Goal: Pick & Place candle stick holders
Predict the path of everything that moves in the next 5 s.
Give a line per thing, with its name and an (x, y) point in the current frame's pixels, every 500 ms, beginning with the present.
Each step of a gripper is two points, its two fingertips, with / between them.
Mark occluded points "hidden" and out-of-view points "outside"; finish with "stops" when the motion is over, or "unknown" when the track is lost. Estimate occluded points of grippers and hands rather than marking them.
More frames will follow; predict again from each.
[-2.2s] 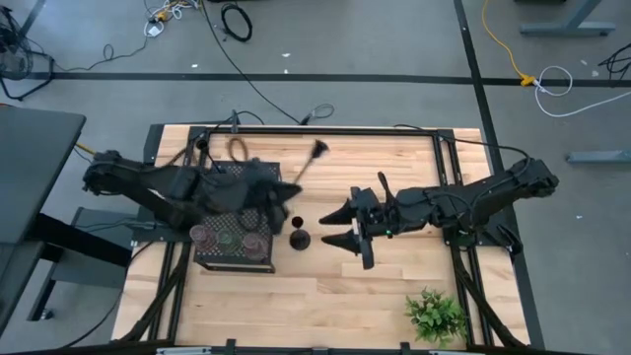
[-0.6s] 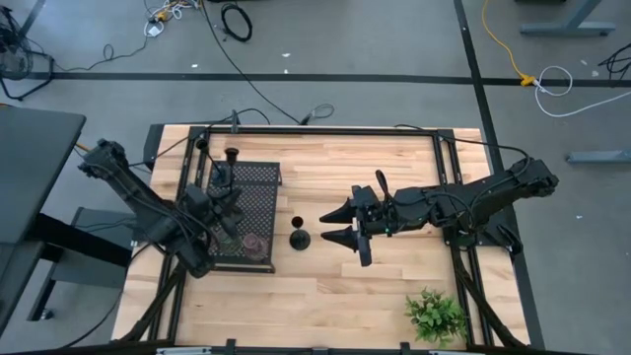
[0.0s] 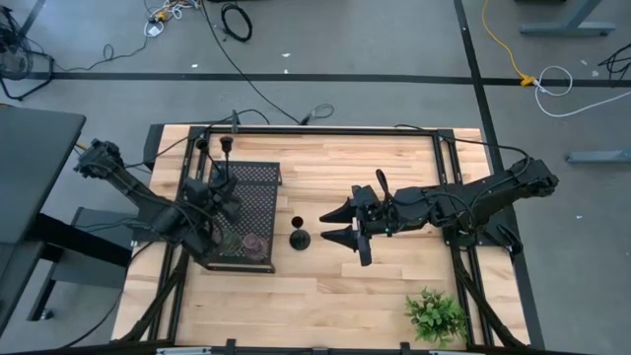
tall black candlestick holder: (227, 175) (227, 173) (227, 174) (232, 169) (240, 166) (246, 163) (247, 160) stops
robot's left gripper: (236, 179)/(236, 179) (235, 174)/(235, 174) (236, 175)/(236, 175) (242, 175)/(242, 175) (251, 168)/(251, 168) (253, 163)/(253, 163) (253, 159)/(253, 159) (258, 159)/(258, 159) stops

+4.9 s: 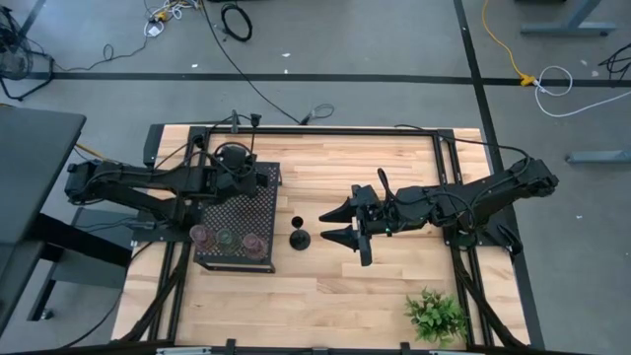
tall black candlestick holder: (249, 156) (238, 162) (236, 165) (234, 167) (228, 169) (223, 170) stops
robot's left gripper: (256, 155)/(257, 155) (258, 157)/(259, 157) (263, 163)/(265, 163) (263, 165)/(269, 167) (266, 169)/(274, 174) (262, 161)/(270, 167) (260, 153)/(268, 160) (256, 140)/(264, 147) (258, 142)/(265, 149) (268, 150)/(276, 158) (268, 149)/(275, 157)
robot's right gripper: (319, 234)/(319, 219) (319, 234)/(319, 219) (319, 234)/(319, 219) (319, 234)/(319, 219) (319, 235)/(319, 220) (320, 236)/(319, 221) (320, 237)/(319, 222) (316, 228)/(317, 215) (286, 225)/(288, 216) (281, 215)/(284, 207) (296, 229)/(300, 219)

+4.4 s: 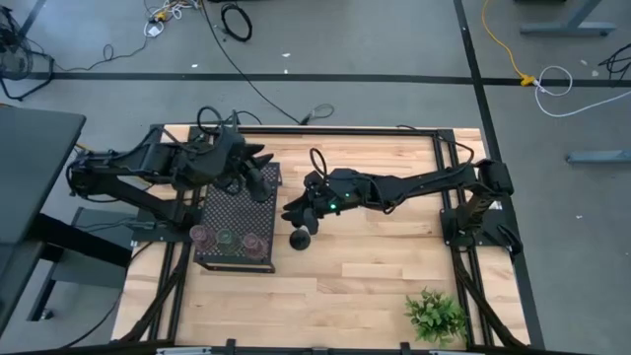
short black candlestick holder: (299, 235) (299, 235) (299, 235) (299, 235) (299, 235) (299, 235) (296, 227) (294, 218) (293, 207) (292, 196) (286, 194)
robot's right gripper: (281, 216)/(284, 208) (292, 221)/(295, 212) (304, 241)/(309, 229) (300, 238)/(305, 226) (293, 235)/(298, 225) (295, 227)/(295, 226) (293, 225)/(293, 224) (302, 205)/(302, 204) (305, 192)/(305, 191) (298, 187)/(299, 186) (290, 187)/(291, 186)

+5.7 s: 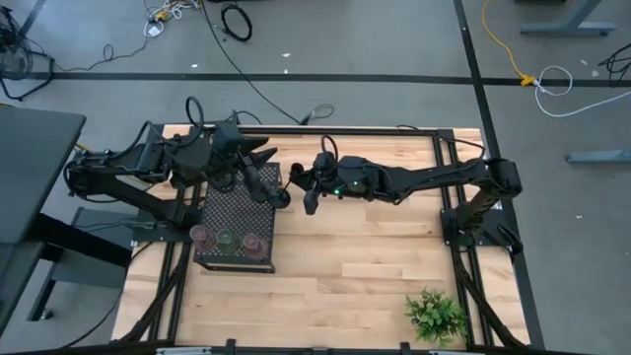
short black candlestick holder: (286, 185) (278, 175) (253, 176) (252, 175) (252, 174) (254, 173) (256, 172) (259, 171) stops
robot's right gripper: (289, 177)/(289, 176) (282, 167)/(283, 167) (257, 169)/(258, 169) (264, 161)/(264, 160) (264, 162)/(264, 161) (261, 162)/(263, 159) (262, 163)/(264, 160) (264, 157)/(266, 154) (261, 160)/(267, 152) (279, 182)/(283, 172) (333, 238)/(337, 226)

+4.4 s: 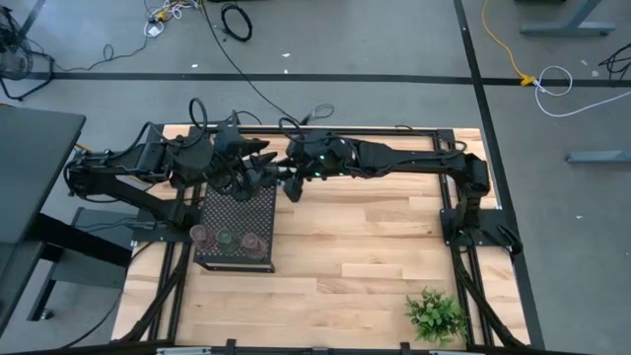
robot's right gripper: (271, 175)/(276, 165) (322, 231)/(326, 219) (358, 272)/(364, 259) (381, 321)/(385, 307) (396, 348)/(399, 333) (402, 353)/(405, 340) outside/(409, 346) (400, 347)/(410, 339) (406, 338)/(418, 333) (410, 335)/(423, 331) (416, 332)/(429, 329)

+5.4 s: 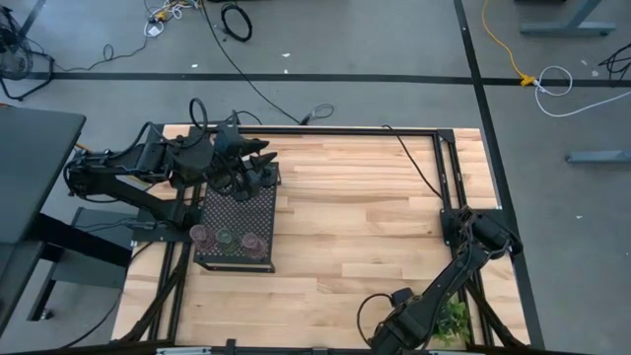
green plant in white pot: (440, 319) (442, 321) (437, 319) (433, 317) (412, 285) (392, 254) (362, 228) (323, 213) (301, 207) (287, 199) (273, 191)
robot's right gripper: (416, 331)/(429, 328) (419, 338)/(431, 335) (424, 335)/(425, 334) (424, 331)/(424, 331) (402, 306)/(402, 306) (385, 272)/(385, 272) (354, 252)/(354, 252) (317, 239)/(317, 239) (292, 232)/(292, 232) (272, 224)/(272, 224) (264, 213)/(264, 213)

